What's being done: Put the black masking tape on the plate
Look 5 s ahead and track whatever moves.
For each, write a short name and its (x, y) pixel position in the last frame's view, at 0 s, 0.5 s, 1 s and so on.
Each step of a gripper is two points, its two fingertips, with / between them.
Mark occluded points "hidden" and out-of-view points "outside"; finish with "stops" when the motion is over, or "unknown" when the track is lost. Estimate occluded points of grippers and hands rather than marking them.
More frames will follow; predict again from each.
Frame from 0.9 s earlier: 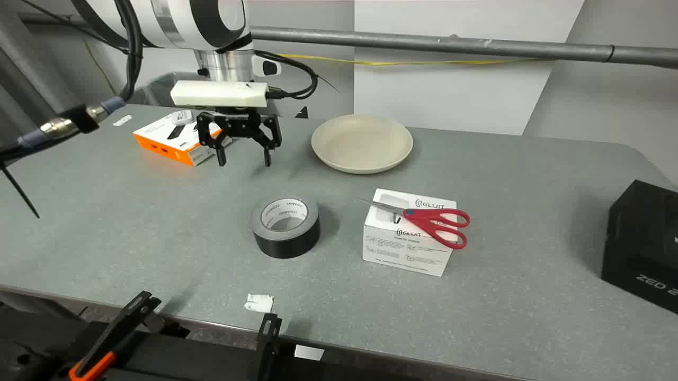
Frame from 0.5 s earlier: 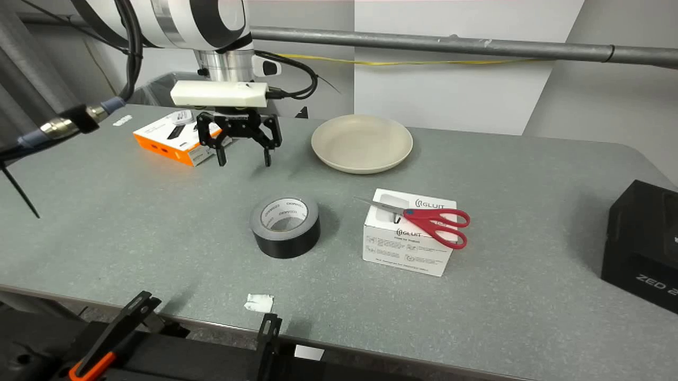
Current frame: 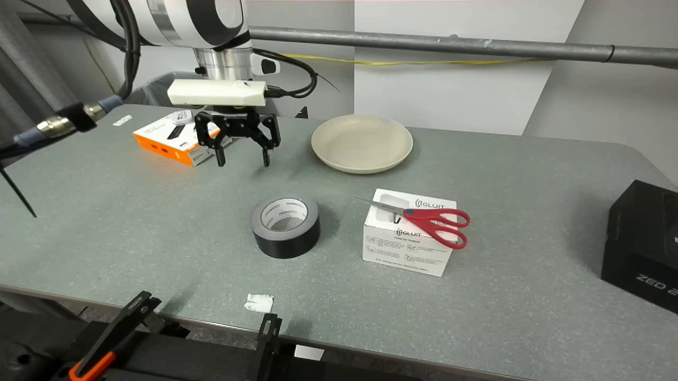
black tape roll: (285, 226) (285, 226) (285, 226) (285, 226) (286, 225) (284, 227) (315, 187) (345, 146) (350, 134) (373, 107) (366, 118)
gripper: (266, 165)/(224, 165) (266, 168)/(216, 173) (277, 205)/(222, 207) (290, 221)/(240, 220) (289, 228)/(251, 227) (268, 228)/(255, 228) (304, 199)/(292, 197) (328, 147)/(316, 145) (330, 132)/(319, 129) (360, 105)/(350, 102) (345, 125)/(336, 122)

